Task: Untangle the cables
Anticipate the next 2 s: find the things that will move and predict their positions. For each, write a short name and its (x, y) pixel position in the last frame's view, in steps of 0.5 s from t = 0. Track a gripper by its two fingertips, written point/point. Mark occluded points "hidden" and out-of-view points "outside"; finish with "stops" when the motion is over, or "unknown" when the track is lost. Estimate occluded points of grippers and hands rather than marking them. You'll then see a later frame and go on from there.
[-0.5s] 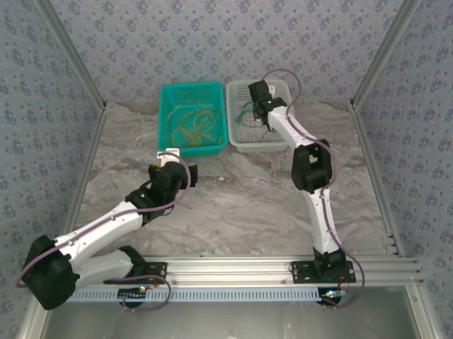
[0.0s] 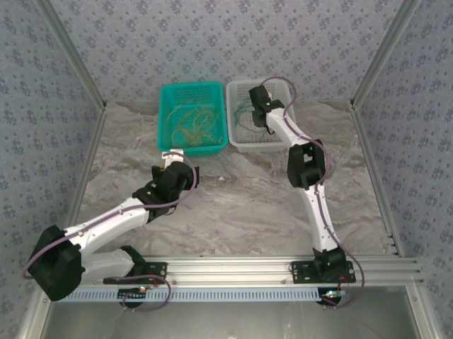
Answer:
robot's left gripper: (165, 167)/(191, 167) (147, 157)/(174, 153) (126, 169)/(153, 164) (122, 172)/(147, 167) (123, 167)/(147, 162)
robot's right gripper: (264, 120)/(272, 119) (260, 94)/(281, 91) (288, 159)/(315, 158) (311, 168)/(336, 173) (304, 161)/(328, 163)

